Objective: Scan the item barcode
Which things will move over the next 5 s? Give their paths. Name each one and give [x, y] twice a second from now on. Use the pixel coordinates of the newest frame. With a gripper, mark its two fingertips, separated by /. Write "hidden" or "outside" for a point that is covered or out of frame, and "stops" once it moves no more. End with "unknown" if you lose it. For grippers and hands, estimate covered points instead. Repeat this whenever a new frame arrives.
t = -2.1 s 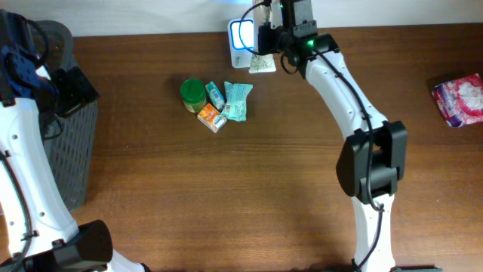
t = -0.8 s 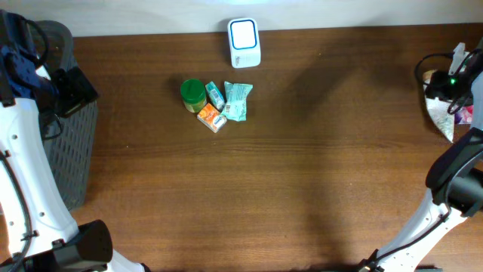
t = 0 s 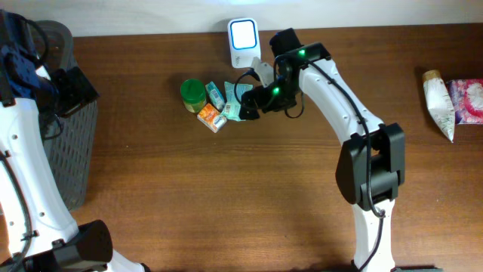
mint green wipes packet: [236, 101] [238, 102] [272, 118] [306, 134] [305, 136] [297, 137] [290, 136] [275, 115] [260, 93] [250, 78] [249, 80]
right gripper: [245, 117]/[244, 98] [240, 85]/[243, 75] [268, 106]/[273, 99] [295, 127]/[302, 122] [293, 127]/[305, 123] [286, 124]/[304, 121] [278, 121]/[302, 118] [265, 104]/[281, 102] [252, 88]/[260, 86] [242, 77]/[244, 74] [240, 78]/[243, 76]

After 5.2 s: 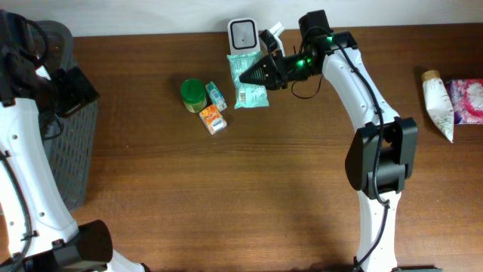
mint green wipes packet: [248, 80] [285, 107] [309, 131] [297, 133] [288, 118] [267, 74] [250, 29] [275, 32] [408, 104] stops
right gripper: [240, 79]/[242, 76] [275, 105]/[280, 102] [291, 124]/[306, 121] [277, 122]/[300, 121] [282, 113]/[295, 111] [264, 75]/[268, 70] [248, 38]/[250, 32] [273, 41]/[275, 34] [402, 97]/[411, 94] [305, 102]/[310, 89] [226, 119]/[224, 101]

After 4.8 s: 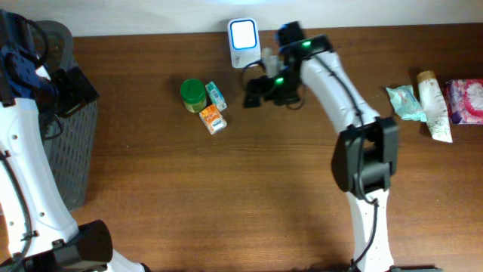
small orange tissue pack: [213, 119] [213, 119] hidden [227, 138] [251, 127] [257, 131] [255, 130] [248, 125] [263, 94] [268, 81] [269, 82]
right gripper: [248, 105]/[250, 86] [193, 139]/[186, 123] [205, 134]/[216, 119] [223, 138]/[233, 132] [266, 122]/[262, 116] [280, 124]/[277, 120] [252, 127]/[266, 124] [250, 125]/[254, 119] [264, 97]/[266, 93] [269, 83]/[271, 80] [270, 84]/[272, 81]

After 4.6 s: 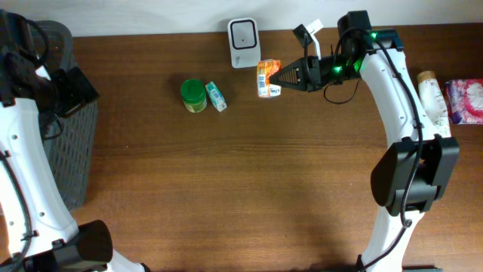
small orange tissue pack: [269, 79] [269, 83] [270, 88] [266, 95] [260, 98] hidden hidden hidden hidden hidden [432, 99]
right gripper: [269, 80]/[272, 77] [270, 85]/[272, 82] [270, 89]/[273, 86] [267, 97]/[269, 94] [261, 99]/[263, 96] [255, 87]/[257, 84] [247, 65]/[251, 61] [242, 52]/[247, 47] [283, 56]/[287, 51] [376, 76]/[385, 72] [376, 88]/[383, 81]

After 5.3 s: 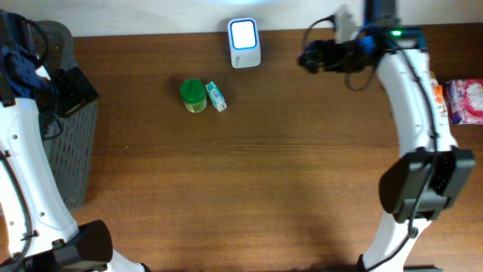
small teal tissue pack: [216, 96] [216, 96] [216, 96] [219, 97] [268, 112] [279, 116] [279, 116] [279, 116] [267, 110] [268, 96] [269, 92]
right gripper: [306, 70]/[302, 57] [224, 100]/[220, 86] [216, 106]/[219, 91] [219, 105]/[224, 94] [260, 120]/[271, 114] [240, 104]/[260, 98] [293, 97]/[293, 76] [281, 113]/[285, 102] [269, 110]/[273, 104] [270, 98]/[273, 94] [271, 95]/[274, 91]

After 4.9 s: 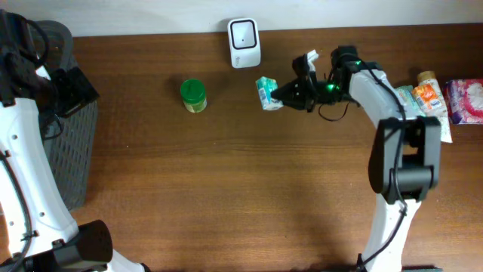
small teal tissue pack: [269, 94] [271, 88] [261, 84] [258, 81] [264, 77] hidden hidden hidden hidden hidden hidden
right gripper: [271, 96]/[273, 92] [273, 90]/[275, 86] [263, 86]/[266, 82] [260, 82]/[262, 79] [265, 79]/[268, 75] [254, 60]/[258, 56] [247, 53]/[251, 48] [244, 53]/[249, 48] [327, 66]/[332, 62] [412, 89]/[421, 86] [346, 85]/[345, 76]

